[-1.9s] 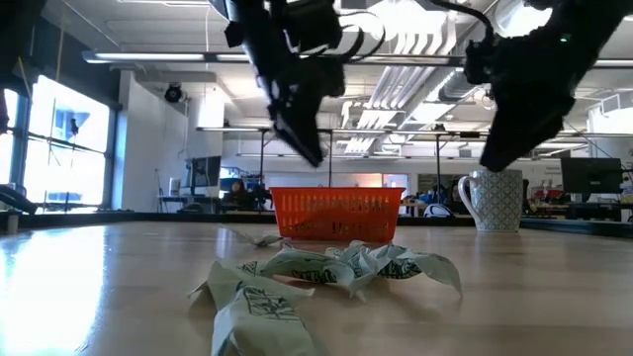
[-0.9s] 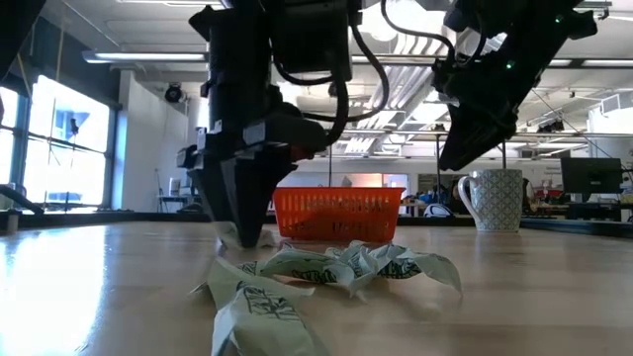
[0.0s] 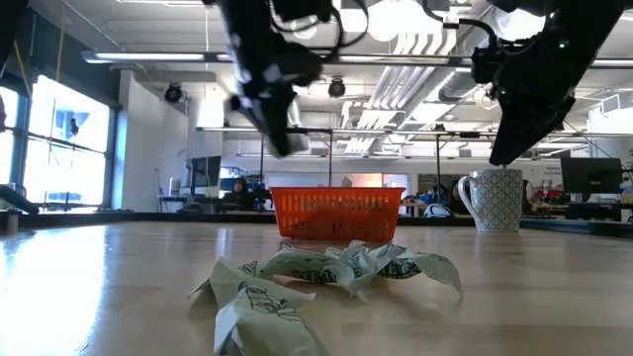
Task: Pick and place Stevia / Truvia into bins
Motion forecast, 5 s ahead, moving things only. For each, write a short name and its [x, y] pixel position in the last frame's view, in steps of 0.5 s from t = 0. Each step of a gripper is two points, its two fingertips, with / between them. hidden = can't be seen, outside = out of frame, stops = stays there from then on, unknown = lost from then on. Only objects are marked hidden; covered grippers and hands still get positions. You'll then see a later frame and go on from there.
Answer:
crumpled green Stevia packet: [290, 141] [324, 198] [322, 220] stops
crumpled green Stevia packet: [364, 255] [364, 255] [364, 255] [364, 255] [368, 255] [370, 217] [342, 121] [348, 190] [354, 194] stops
crumpled green Stevia packet: [408, 268] [408, 268] [408, 268] [408, 268] [411, 268] [420, 269] [426, 270] stops
robot's left gripper: [283, 156]/[283, 156] [323, 172]/[330, 166] [266, 152]/[271, 143] [163, 159]/[156, 154] [115, 148]/[107, 139] [115, 150]/[106, 144] [110, 154]/[102, 150] [137, 143]/[133, 134] [197, 141]/[173, 127] [256, 232]/[217, 228] [253, 297]/[169, 313]
robot's right gripper: [493, 164]/[500, 165] [477, 165]/[486, 169] [434, 148]/[445, 164] [399, 156]/[415, 177] [327, 223]/[381, 236] [383, 290]/[410, 285] [340, 140]/[342, 140] [342, 165]/[354, 165] [417, 92]/[442, 95] [571, 51]/[575, 62] outside

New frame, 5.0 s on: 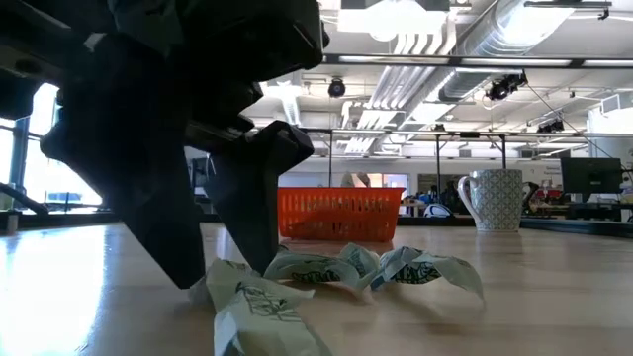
crumpled green Stevia packet: [226, 280] [182, 254] [305, 135] [331, 218] stops
crumpled green Stevia packet: [426, 270] [426, 270] [426, 270] [426, 270] [426, 270] [424, 270] [362, 248] [352, 167] [327, 184] [321, 193] [321, 193]
crumpled green Stevia packet: [320, 267] [291, 263] [291, 263] [291, 263] [291, 263] [291, 263] [279, 262] [276, 262] [276, 262] [281, 263] [265, 263]
robot's left gripper: [253, 297]/[169, 313] [176, 269]/[170, 269] [314, 142]/[314, 141] [263, 170]/[262, 164] [148, 154]/[137, 149] [105, 186]/[93, 185] [112, 185]/[100, 185] [121, 183]/[110, 176] [190, 175]/[186, 141] [252, 242]/[277, 202] [283, 299]/[322, 302]
robot's right gripper: outside outside [615, 103]/[610, 91] [540, 117]/[521, 118] [425, 187]/[418, 189] [444, 295]/[449, 270] [382, 290]/[387, 287] [362, 151]/[362, 151] [361, 154]/[372, 151] [440, 107]/[449, 96] [508, 109]/[516, 95]

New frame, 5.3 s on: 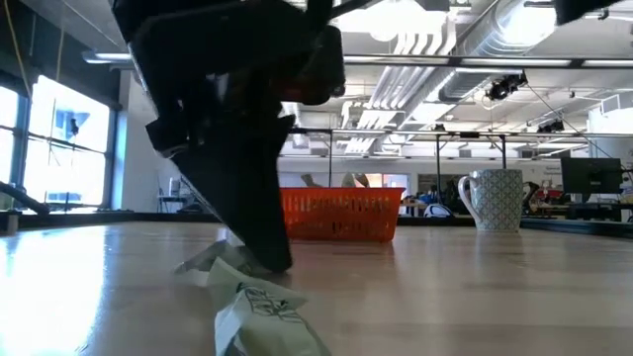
crumpled green Stevia packet: [229, 259] [263, 241] [297, 223] [331, 206] [331, 206] [331, 206] hidden hidden [331, 206] stops
crumpled green Stevia packet: [263, 314] [263, 314] [263, 314] [263, 314] [263, 314] [263, 314] [315, 316] [301, 210] [295, 128] [321, 146] [339, 169]
robot's left gripper: [248, 309]/[253, 318] [223, 180]/[223, 180] [333, 159]/[334, 157] [280, 147]/[286, 132] [139, 110]/[134, 101] [75, 140]/[61, 139] [79, 141]/[63, 142] [82, 141]/[68, 142] outside outside outside
robot's right gripper: outside outside outside [597, 173]/[587, 177] [405, 84]/[388, 152] [272, 214]/[357, 230] [278, 317]/[384, 295] [324, 291]/[330, 289] [320, 135]/[320, 135] [359, 185]/[359, 185] [350, 130]/[361, 129]

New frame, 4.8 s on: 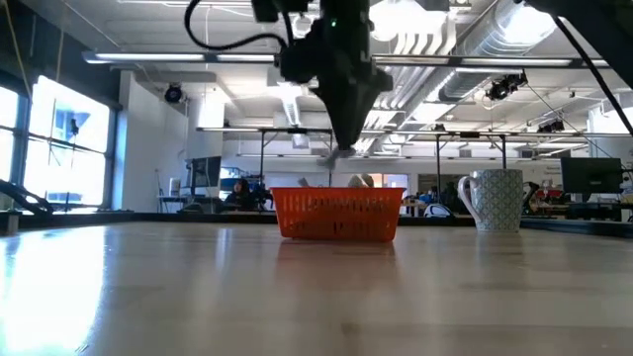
crumpled green Stevia packet: [336, 156] [344, 188] stops
robot's left gripper: outside outside [219, 9]/outside outside outside outside [191, 52]/[184, 31] [189, 116]/[187, 99] [178, 154]/[177, 140] [177, 146]/[174, 132] [167, 84]/[157, 66]
robot's right gripper: [352, 150]/[355, 149] [365, 70]/[380, 78] outside/[399, 30] outside outside outside outside/[472, 27] [512, 15]/[486, 59] [506, 45]/[486, 88] [510, 76]/[493, 115] [524, 46]/[502, 88]

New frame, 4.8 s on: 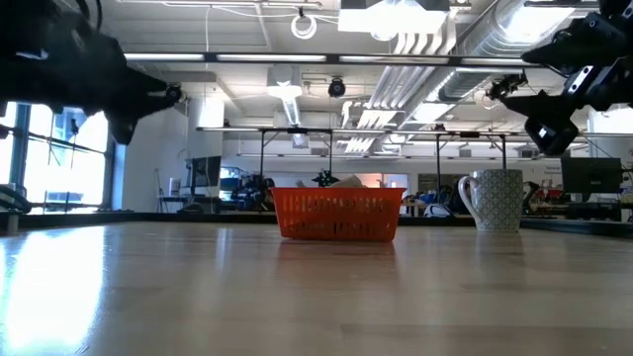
robot's left gripper: [173, 107]/[168, 91] [152, 75]/[136, 53] stops
robot's right gripper: [519, 65]/[500, 105] [530, 25]/[506, 69] [533, 75]/[512, 115] [530, 90]/[511, 127] stops

